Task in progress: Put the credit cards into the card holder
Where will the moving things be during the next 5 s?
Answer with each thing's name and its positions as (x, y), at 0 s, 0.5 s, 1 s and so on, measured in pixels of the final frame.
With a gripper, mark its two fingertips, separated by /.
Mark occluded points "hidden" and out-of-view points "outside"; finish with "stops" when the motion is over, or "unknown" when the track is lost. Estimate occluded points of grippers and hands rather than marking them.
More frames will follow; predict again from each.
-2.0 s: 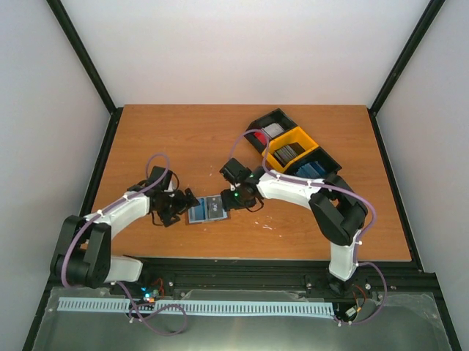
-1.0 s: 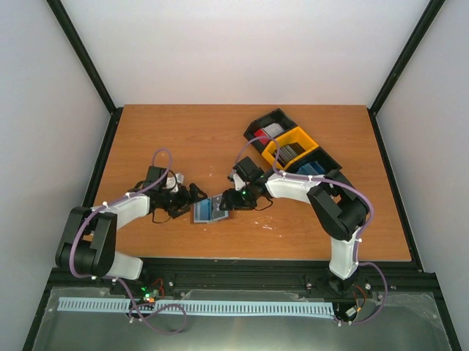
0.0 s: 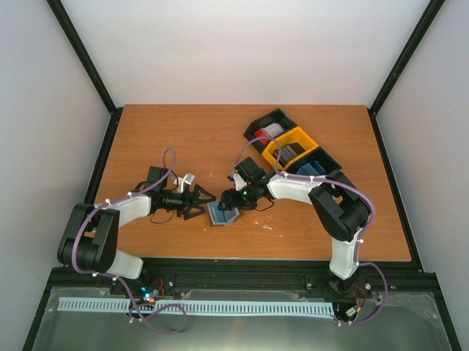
brown card holder: (223, 212) (229, 209) (230, 208) (227, 208) (220, 210) (215, 211) (213, 211) (218, 210) (217, 209) (208, 209) (204, 210)
robot's left gripper: (206, 211)/(215, 199) (210, 207)/(218, 194) (210, 206)/(218, 193) (199, 210)/(213, 198) (201, 212)/(210, 205) (201, 213)/(210, 206) (193, 209)/(202, 203) (191, 208)/(200, 201) (191, 210)/(201, 203) (191, 211)/(201, 204) (182, 199)/(190, 193)
robot's right gripper: (219, 208)/(234, 208) (230, 203)/(249, 202) (236, 202)/(255, 202) (238, 207)/(250, 206) (227, 207)/(239, 207) (213, 206)/(224, 205) (201, 208)/(212, 206) (214, 199)/(228, 196) (248, 209)/(261, 210) (220, 202)/(234, 200) (202, 209)/(215, 204)

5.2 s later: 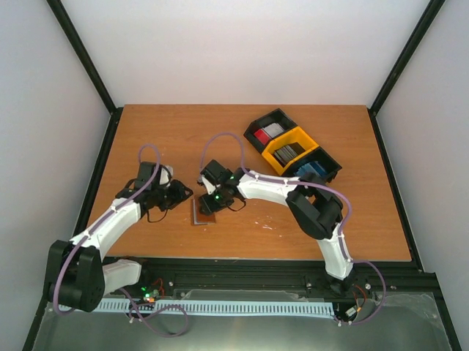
brown card holder: (204, 211) (204, 215) (202, 217) (201, 220) (201, 222) (202, 224) stops
robot's left gripper: (186, 197)/(192, 193) (193, 206)/(199, 201) (196, 206)/(202, 202) (194, 215)/(201, 210) (189, 226)/(198, 219) (192, 221)/(201, 213) (199, 226)/(205, 220) (201, 229)/(205, 224) (200, 236)/(204, 232) (188, 242)/(201, 229) (186, 236)/(199, 223)

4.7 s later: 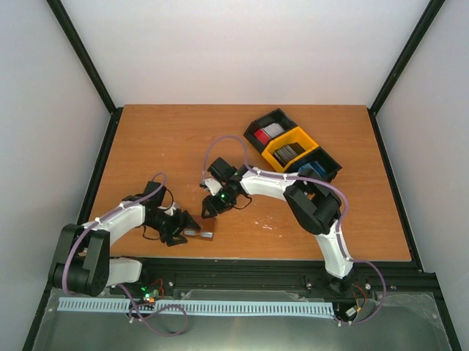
brown card holder: (201, 227) (203, 225) (204, 225) (212, 211) (247, 188) (248, 194) (239, 201) (235, 202) (225, 203) (218, 205) (216, 204)
robot's left gripper: (187, 241)/(199, 228) (188, 234)/(198, 224) (191, 229)/(194, 226) (186, 225)/(196, 216) (186, 198)/(200, 187) (180, 190)/(195, 179) (166, 184)/(181, 170) (187, 198)/(200, 185) (195, 205)/(209, 193) (197, 204)/(209, 194) (200, 204)/(212, 196)
robot's right gripper: (203, 217)/(213, 213) (202, 219)/(211, 215) (203, 223)/(210, 221) (208, 216)/(209, 216) (246, 179)/(248, 178) (252, 191)/(253, 189) (220, 211)/(230, 203) (233, 185)/(245, 183) (243, 202)/(253, 199) (226, 206)/(237, 202) (225, 206)/(235, 200)

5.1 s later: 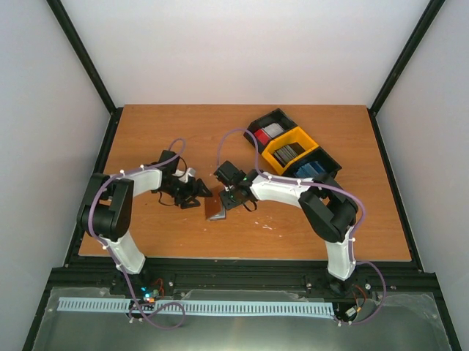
brown card holder: (215, 204) (218, 203) (220, 204) (220, 204) (220, 204) (223, 203) stops
robot's left gripper: (200, 205)/(212, 196) (204, 204)/(215, 198) (206, 205)/(219, 199) (206, 207)/(218, 202) (206, 207)/(216, 203) (211, 205)/(218, 202) stops
robot's right gripper: (225, 202)/(235, 196) (234, 198)/(240, 196) (236, 195)/(248, 195) (228, 198)/(239, 198) (226, 197)/(237, 196) (226, 199)/(236, 198) (234, 196)/(237, 196) (235, 194)/(238, 194) (233, 196)/(234, 196) (229, 200)/(229, 200) (229, 200)/(229, 200)

